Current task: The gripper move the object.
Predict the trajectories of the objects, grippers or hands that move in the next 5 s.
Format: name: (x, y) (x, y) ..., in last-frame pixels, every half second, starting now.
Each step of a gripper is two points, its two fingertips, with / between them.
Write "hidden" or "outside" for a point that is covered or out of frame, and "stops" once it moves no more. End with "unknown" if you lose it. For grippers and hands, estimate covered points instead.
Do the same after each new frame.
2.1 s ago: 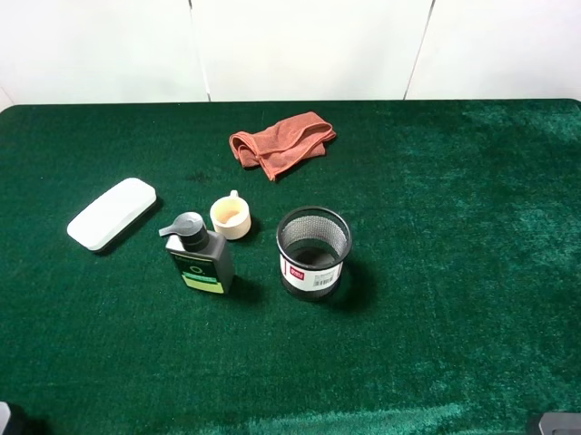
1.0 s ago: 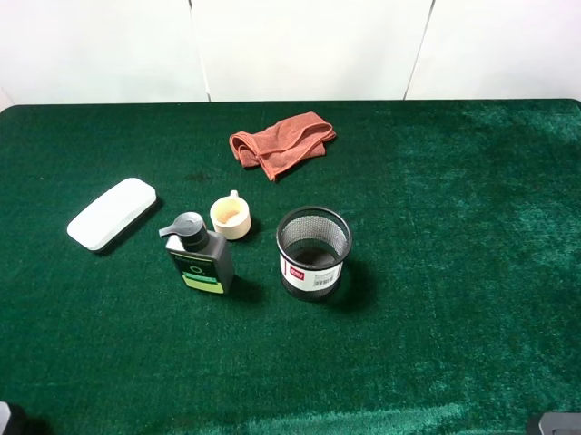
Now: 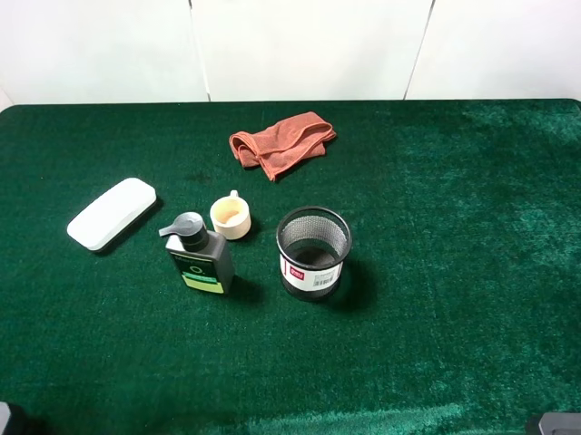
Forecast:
black robot gripper: outside outside (36, 191)/(5, 169) (90, 203)/(59, 176) (114, 222)/(82, 194) (128, 234)/(96, 204) (133, 234)/(100, 204) (132, 231)/(102, 204) (129, 228)/(104, 205) (126, 225)/(105, 206) (123, 222)/(101, 203)

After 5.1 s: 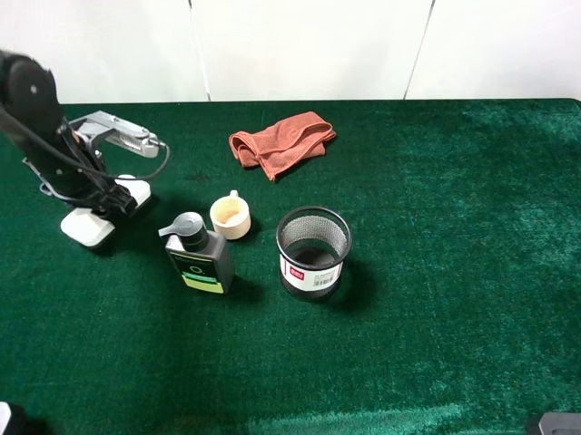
white rounded case: (106, 211) (122, 159) (191, 92) (302, 74) (379, 103) (399, 133) (392, 154) (387, 163) (385, 168) stops
black robot gripper: (123, 222)/(100, 203) (137, 176)/(113, 154) (204, 109)/(182, 86) (311, 97)/(293, 70) (393, 123)/(375, 93) (406, 154)/(390, 125) (398, 173)/(384, 146) (393, 182)/(379, 155) (390, 187)/(377, 160) (391, 188)/(377, 160) (393, 188)/(375, 154)

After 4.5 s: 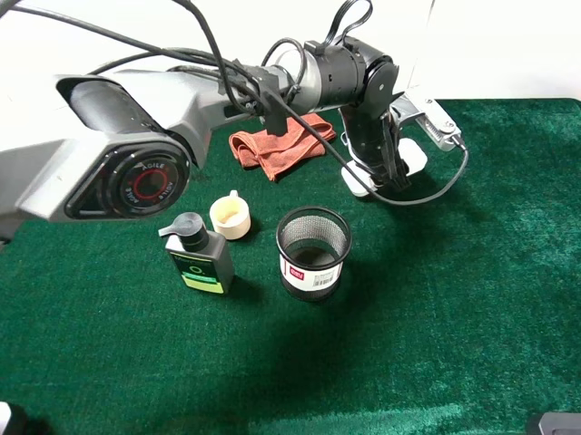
black robot gripper: (391, 188)/(377, 160) (393, 188)/(375, 154) (394, 187)/(373, 148) (393, 168)/(368, 127) (390, 134)/(361, 92) (350, 106)/(318, 63) (207, 152)/(173, 114) (64, 248)/(23, 216) outside outside outside

